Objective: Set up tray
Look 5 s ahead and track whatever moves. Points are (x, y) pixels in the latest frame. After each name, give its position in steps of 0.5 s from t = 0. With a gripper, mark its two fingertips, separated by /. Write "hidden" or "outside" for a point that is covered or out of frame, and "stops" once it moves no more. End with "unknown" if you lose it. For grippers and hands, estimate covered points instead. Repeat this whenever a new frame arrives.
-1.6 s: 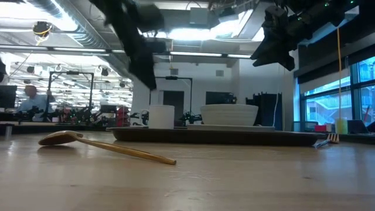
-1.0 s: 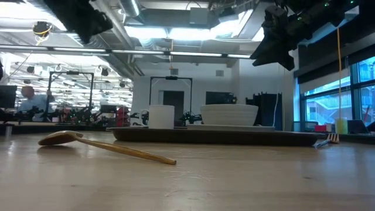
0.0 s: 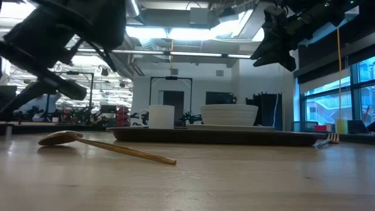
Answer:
pink folded napkin: hidden hidden hidden hidden (12, 111) (89, 84) (161, 47) (155, 94) (150, 98) (138, 112) (150, 98)
robot's left gripper: outside outside outside outside outside (74, 49)/(74, 49) (155, 28)/(155, 28) (155, 67)/(156, 67) (154, 78)/(154, 78) (140, 101)/(140, 101) (154, 84)/(154, 84)
robot's right gripper: (251, 60)/(253, 66) (251, 60)/(253, 66) (251, 60)/(253, 66) (251, 60)/(253, 66) (251, 60)/(253, 66) (251, 60)/(253, 66) (251, 60)/(253, 66) (251, 60)/(253, 66) (251, 60)/(253, 66) (251, 60)/(253, 66) (236, 34)/(236, 42)

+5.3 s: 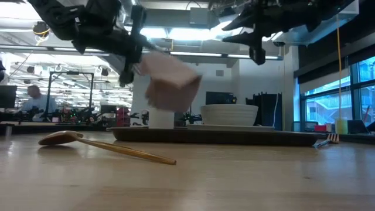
pink folded napkin: (170, 81) (174, 61) (177, 40) (182, 29) (190, 30) (198, 35) (205, 40) (207, 38) (207, 38) (206, 37) (205, 31)
robot's left gripper: (167, 56)/(167, 56) (172, 13)/(172, 13) (173, 5)/(173, 5) (173, 4)/(173, 4) outside (175, 14)/outside (179, 10)/outside (181, 25)/(181, 13) (190, 15)/(189, 3) (192, 8)/outside (192, 19)/(190, 7)
robot's right gripper: (222, 31)/(223, 40) (212, 17)/(216, 45) (195, 4)/(196, 34) (186, 4)/(186, 15) (191, 6)/(191, 6) (202, 6)/(202, 6) (202, 8)/(202, 8) outside (201, 1)/(201, 1) outside outside

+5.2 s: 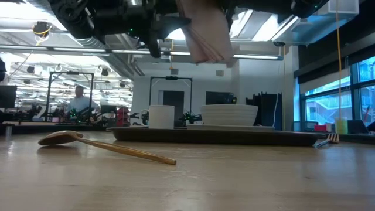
pink folded napkin: (205, 27) (203, 28) (189, 27) (186, 22) (170, 11) (154, 4) (144, 5) (140, 6) (143, 8) (144, 32) (146, 76)
robot's left gripper: (192, 21)/(190, 10) (188, 18)/(188, 17) (182, 6)/(182, 5) outside outside outside outside outside outside (145, 17)/(145, 17) (138, 73)/(138, 72)
robot's right gripper: outside outside outside outside/(189, 13) outside/(189, 8) outside outside outside (158, 6)/(157, 7) (160, 46)/(160, 46) (167, 83)/(167, 83)

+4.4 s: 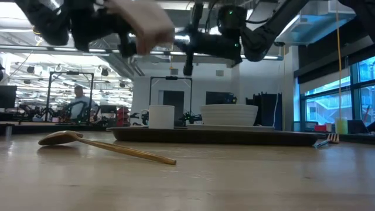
pink folded napkin: (144, 23) (145, 67) (146, 111) (153, 115) (155, 115) (154, 115) (141, 124) (142, 122) (141, 126) stops
robot's left gripper: (147, 6)/(147, 5) (140, 61)/(140, 61) (136, 99)/(136, 98) (139, 112)/(139, 112) (137, 125)/(137, 125) (137, 125)/(137, 125) (135, 126)/(137, 124) (141, 115)/(146, 107) (137, 104)/(140, 98) (143, 96)/(144, 93) (152, 106)/(150, 104)
robot's right gripper: (160, 35)/(160, 36) (166, 79)/(166, 79) (173, 96)/(173, 96) (173, 97)/(173, 97) (170, 90)/(171, 93) (171, 86)/(176, 89) (175, 78)/(179, 82) (177, 78)/(181, 84) (184, 82)/(187, 88) (191, 85)/(194, 90) (232, 79)/(235, 83)

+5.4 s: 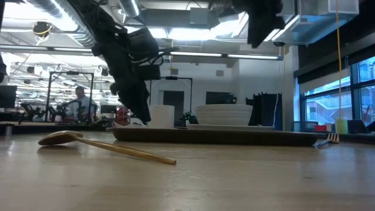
gold spoon: (100, 146) (100, 146) (100, 146) (100, 146) (100, 146) (100, 146) (100, 146) (100, 146) (100, 146) (108, 139) (113, 95)
dark serving tray: (216, 137) (219, 137) (222, 137) stops
robot's left gripper: (149, 122)/(145, 122) (148, 138)/(148, 139) (142, 130)/(141, 130) (160, 81)/(161, 77) (153, 56)/(157, 44) (152, 45)/(151, 31) (113, 63)/(100, 58) (70, 97)/(41, 104) (72, 129)/(52, 149) (70, 137)/(59, 149) (53, 139)/(52, 140)
robot's right gripper: (251, 45)/(255, 48) (253, 30)/(257, 35) (253, 31)/(257, 36) (263, 26)/(268, 31) (290, 22)/(298, 26) (298, 47)/(306, 49) (291, 50)/(298, 51) (280, 52)/(286, 53) stops

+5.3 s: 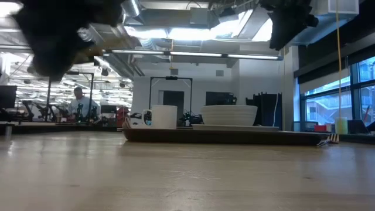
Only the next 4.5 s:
gold spoon: (103, 46) hidden hidden hidden (171, 55) (178, 45) (179, 44) (179, 45) (187, 44) (196, 42)
robot's left gripper: (54, 81)/(52, 80) outside (100, 29)/(99, 26) (97, 77)/(96, 75) (135, 74)/(135, 73) (147, 65)/(147, 63) (145, 64)/(144, 63) (143, 64)/(142, 63) (137, 62)/(134, 53) (151, 18)/(151, 8)
robot's right gripper: (272, 50)/(277, 51) (233, 5)/(234, 16) (225, 8)/(227, 18) (218, 24)/(221, 35) (212, 28)/(216, 38) (196, 19)/(203, 38) (193, 24)/(201, 44) (197, 37)/(198, 39) (208, 46)/(209, 47) (221, 27)/(221, 28)

